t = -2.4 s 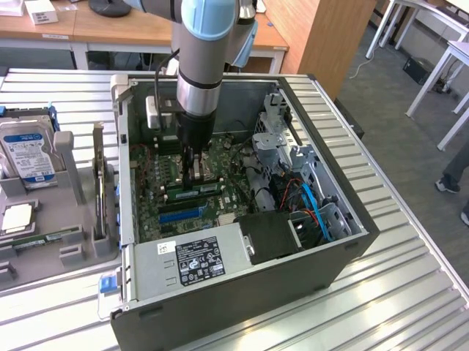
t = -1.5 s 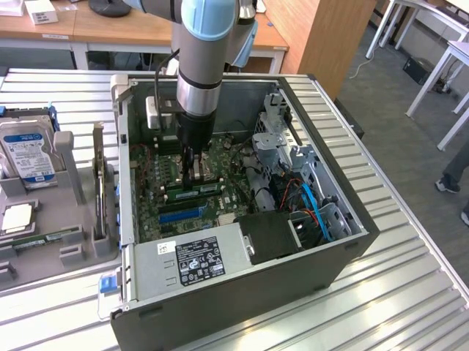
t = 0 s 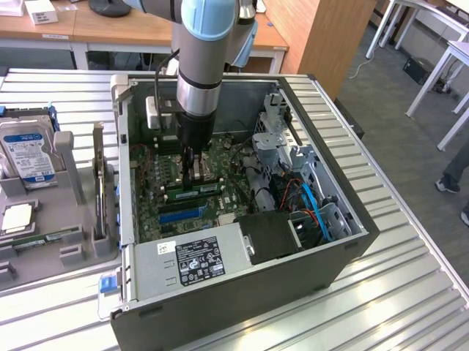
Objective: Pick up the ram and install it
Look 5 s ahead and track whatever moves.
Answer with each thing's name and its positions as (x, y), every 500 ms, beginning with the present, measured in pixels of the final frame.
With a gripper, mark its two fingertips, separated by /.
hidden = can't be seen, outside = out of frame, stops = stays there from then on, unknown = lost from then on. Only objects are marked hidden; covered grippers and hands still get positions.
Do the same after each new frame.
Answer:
black gripper: (188, 190)/(188, 188) (188, 187)/(188, 185) (188, 183)/(188, 181) (188, 181)/(188, 178) (188, 180)/(188, 178) (189, 180)/(189, 178) (192, 179)/(192, 177) (195, 179)/(195, 176) (198, 178)/(198, 176) stops

